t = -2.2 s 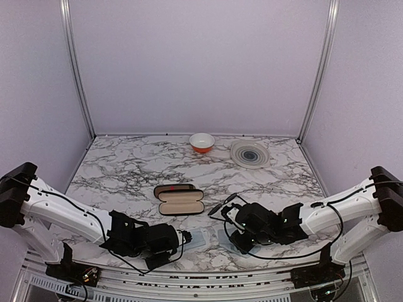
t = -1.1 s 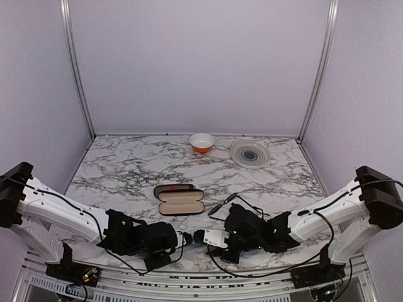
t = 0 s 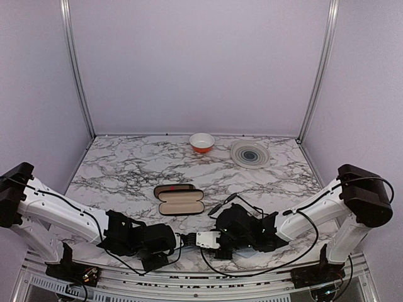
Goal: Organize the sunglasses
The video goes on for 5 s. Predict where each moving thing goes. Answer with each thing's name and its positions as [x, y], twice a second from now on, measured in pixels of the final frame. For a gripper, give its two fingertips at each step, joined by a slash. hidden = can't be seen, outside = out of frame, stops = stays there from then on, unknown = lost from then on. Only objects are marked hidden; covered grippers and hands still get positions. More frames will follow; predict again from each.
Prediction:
light blue cleaning cloth: [188, 242] [188, 242] [188, 242] [188, 242] [188, 241] [187, 236] [183, 229] [181, 222] [180, 220] [180, 217] [180, 214]
robot's left gripper: [164, 257]/[164, 257] [163, 257]/[163, 257] [163, 257]/[163, 257] [164, 255]/[164, 255] [165, 248]/[165, 248] [163, 241]/[164, 241] [160, 231]/[160, 231] [155, 221]/[155, 221] [157, 217]/[157, 217] [160, 211]/[160, 211] [161, 210]/[161, 210]
robot's right gripper: [202, 247]/[202, 242] [201, 248]/[201, 245] [200, 247]/[200, 247] [201, 247]/[201, 247] [204, 242]/[204, 242] [203, 236]/[203, 236] [200, 225]/[200, 225] [195, 216]/[195, 216] [195, 214]/[195, 214] [197, 207]/[197, 207] [197, 203]/[197, 203]

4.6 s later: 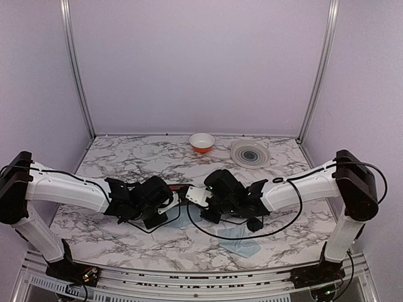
light blue cleaning cloth: [180, 216] [179, 213] [179, 210] [179, 207] [179, 205] [181, 203] [182, 202] [182, 202] [179, 201] [177, 202] [176, 204]
robot's left gripper: [161, 211]/[161, 211] [161, 209]/[161, 209] [160, 206]/[160, 206] [160, 206]/[160, 206] [161, 203]/[161, 203] [164, 200]/[164, 200] [165, 195]/[165, 195] [162, 195]/[167, 200] [161, 181]/[168, 187] [150, 196]/[158, 202] [154, 192]/[164, 195]
robot's right gripper: [197, 206]/[197, 206] [197, 202]/[197, 202] [197, 199]/[197, 199] [199, 200]/[199, 200] [197, 202]/[198, 201] [198, 202]/[198, 201] [195, 206]/[196, 204] [195, 206]/[195, 204] [193, 208]/[193, 207] [191, 213]/[192, 211] [190, 217]/[191, 213]

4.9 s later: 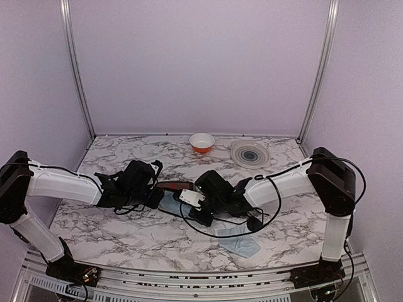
robot's left gripper: [154, 192]/[163, 195] [155, 198]/[164, 201] [153, 199]/[161, 202] [155, 204]/[160, 206] [152, 209]/[157, 210] [153, 210]/[158, 211] stops
robot's right gripper: [190, 216]/[191, 213] [188, 215]/[189, 212] [186, 212]/[186, 212] [187, 211]/[187, 211] [187, 211]/[187, 211] [187, 211]/[187, 211] [188, 212]/[188, 212] [191, 211]/[191, 211] [196, 210]/[196, 210] [197, 211]/[198, 208] [197, 215]/[199, 210]

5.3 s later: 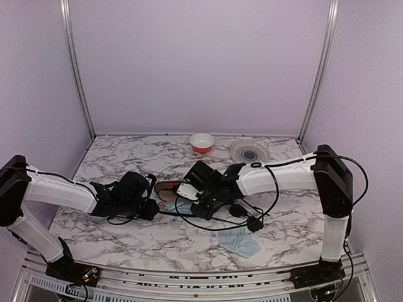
light blue cleaning cloth: [181, 208] [182, 206] [183, 204] [183, 204] [183, 206] [183, 208] [183, 208] [183, 207] [184, 199] [186, 198] [187, 197]
robot's left gripper: [153, 209]/[159, 210] [152, 206]/[157, 207] [160, 192]/[166, 194] [173, 195]/[178, 199] [171, 199]/[176, 204] [169, 203]/[174, 209] [167, 209]/[171, 214] [169, 210]/[169, 210] [172, 198]/[172, 198] [174, 198]/[174, 198] [175, 195]/[175, 195]
robot's right gripper: [196, 212]/[199, 206] [196, 208]/[200, 201] [190, 197]/[193, 193] [195, 205]/[198, 201] [196, 208]/[199, 205] [197, 211]/[199, 208] [197, 211]/[199, 209] [197, 211]/[200, 208] [196, 198]/[199, 195] [200, 197]/[205, 189] [204, 202]/[207, 193]

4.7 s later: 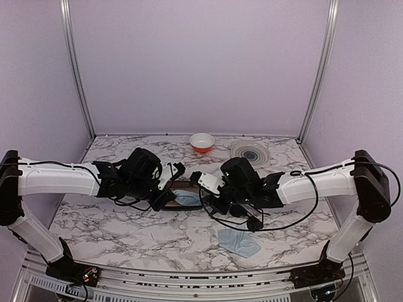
robot's left gripper: [174, 198]/[174, 198] [175, 194]/[175, 194] [175, 194]/[175, 194] [175, 194]/[175, 194] [174, 193]/[175, 195] [162, 193]/[170, 203] [169, 201]/[175, 213] [178, 203]/[184, 215] [184, 203]/[187, 209] [182, 197]/[183, 197] [170, 190]/[170, 190]
robot's right gripper: [202, 201]/[206, 192] [202, 199]/[205, 191] [199, 205]/[202, 197] [199, 204]/[202, 196] [200, 199]/[200, 199] [194, 184]/[194, 184] [195, 190]/[195, 190] [196, 191]/[196, 191] [195, 190]/[195, 190] [196, 188]/[196, 188] [199, 190]/[199, 190]

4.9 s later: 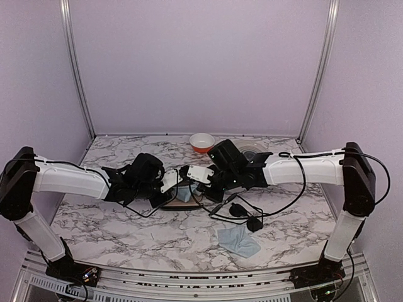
light blue cleaning cloth: [186, 193] [182, 197] [179, 202] [179, 207] [179, 208] [180, 209] [180, 205] [184, 203] stops
robot's left gripper: [171, 189]/[171, 190] [164, 191]/[165, 192] [160, 202]/[160, 203] [160, 209]/[160, 210] [159, 210]/[160, 212] [160, 210]/[161, 211] [162, 209]/[163, 210] [163, 203]/[164, 206] [160, 182]/[165, 191] [145, 156]/[167, 175] [132, 150]/[158, 163]
robot's right gripper: [199, 189]/[199, 189] [195, 191]/[195, 191] [197, 200]/[197, 200] [197, 208]/[197, 206] [197, 212]/[198, 207] [199, 213]/[200, 207] [205, 211]/[206, 205] [207, 190]/[210, 183] [236, 176]/[244, 169] [253, 196]/[264, 190] [254, 211]/[265, 206]

